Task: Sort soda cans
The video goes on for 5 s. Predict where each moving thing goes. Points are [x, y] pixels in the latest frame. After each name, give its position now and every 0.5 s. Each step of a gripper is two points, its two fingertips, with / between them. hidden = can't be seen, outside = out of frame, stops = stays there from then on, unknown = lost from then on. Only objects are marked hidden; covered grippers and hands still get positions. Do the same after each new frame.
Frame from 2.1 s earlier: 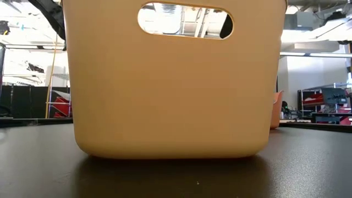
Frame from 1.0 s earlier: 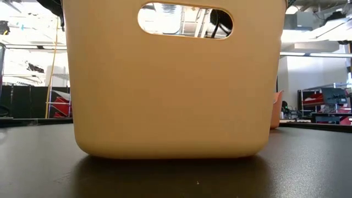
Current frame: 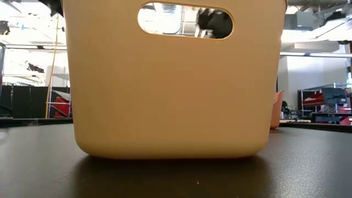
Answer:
left gripper: [71, 22]/[84, 22] [70, 13]/[83, 13] outside outside outside outside outside outside outside [71, 20]/[83, 20] [72, 37]/[84, 35]
right gripper: [208, 43]/[223, 47] [269, 50]/[282, 50] outside outside outside outside outside [320, 24]/[347, 28] [308, 23]/[340, 34] outside [201, 52]/[214, 55]

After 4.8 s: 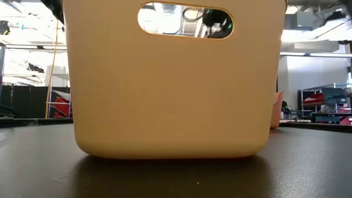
left gripper: [71, 32]/[84, 31] [73, 44]/[85, 42] [69, 50]/[83, 45] [65, 56]/[81, 48] [53, 56]/[62, 44] [22, 43]/[0, 28] [1, 47]/[0, 34] [3, 49]/[0, 40] [5, 52]/[0, 46] [7, 53]/[0, 51] [10, 54]/[0, 55]
right gripper: [206, 50]/[220, 53] [193, 55]/[206, 59] [199, 47]/[211, 52] [205, 39]/[216, 44] [209, 34]/[218, 39] [204, 44]/[215, 45] [202, 46]/[214, 47] [200, 45]/[213, 47] [198, 44]/[211, 46] stops

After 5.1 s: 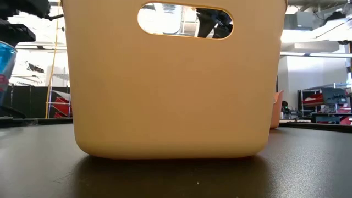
blue Red Bull can: [1, 81] [15, 88] [79, 38] [158, 33] hidden hidden hidden hidden hidden hidden hidden
left gripper: [11, 54]/[0, 56] [29, 56]/[2, 62] [85, 8]/[67, 8] [159, 17]/[146, 20] [208, 46]/[198, 50] [219, 70]/[209, 73] [216, 79]/[206, 82] [212, 89]/[203, 92] [212, 91]/[202, 94] [212, 90]/[199, 94] [217, 85]/[192, 90]
right gripper: [197, 44]/[210, 46] [207, 48]/[219, 50] [229, 37]/[241, 42] [254, 36]/[266, 39] [280, 39]/[292, 42] [291, 44]/[302, 46] [291, 48]/[302, 49] [291, 51]/[302, 52] [283, 51]/[293, 51] [272, 48]/[279, 48] [272, 49]/[279, 48]

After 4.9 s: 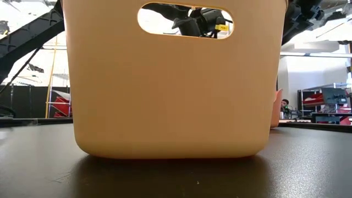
left gripper: [217, 87]/[194, 92] [215, 80]/[187, 84] [210, 67]/[181, 71] [173, 49]/[145, 53] [114, 29]/[88, 32] [81, 33]/[53, 45] [83, 43]/[60, 56] [51, 23]/[26, 28] outside outside outside
right gripper: [272, 48]/[279, 48] [272, 51]/[279, 50] [272, 49]/[279, 48] [260, 35]/[267, 40] [240, 13]/[246, 26] [210, 13]/[218, 24] [197, 14]/[207, 24] [200, 4]/[209, 20] [188, 7]/[200, 25] [183, 4]/[194, 25] [184, 2]/[194, 25]

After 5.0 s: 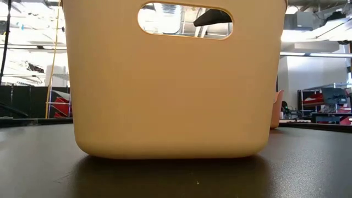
blue and silver can: hidden hidden hidden hidden hidden hidden [63, 18] [164, 22] hidden hidden hidden
left gripper: outside outside outside outside outside outside outside [176, 4]/[163, 15] [204, 43]/[190, 50] [221, 73]/[206, 76] [218, 78]/[198, 81]
right gripper: [184, 2]/[194, 25] [184, 2]/[193, 25] [184, 2]/[194, 25] [185, 2]/[194, 25] [186, 1]/[196, 23] [211, 4]/[222, 21] [253, 20]/[264, 29] [266, 41]/[278, 46] [291, 47]/[302, 52] [298, 45]/[309, 52] [274, 36]/[285, 43]

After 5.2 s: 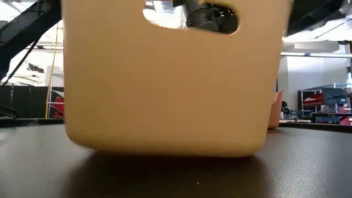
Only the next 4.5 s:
yellow plastic basket: [171, 73] [153, 76] [153, 76] [153, 76] [153, 76] [153, 76] [153, 76] [147, 77] stops
left gripper: [217, 80]/[195, 83] [207, 57]/[179, 57] [188, 12]/[158, 4] [147, 13]/[120, 11] outside outside outside outside outside outside
right gripper: [267, 33]/[278, 41] [250, 39]/[262, 44] [226, 24]/[239, 33] outside [221, 32]/[234, 34] [225, 33]/[238, 35] [208, 38]/[223, 42] [199, 39]/[213, 43] [224, 32]/[237, 35] outside

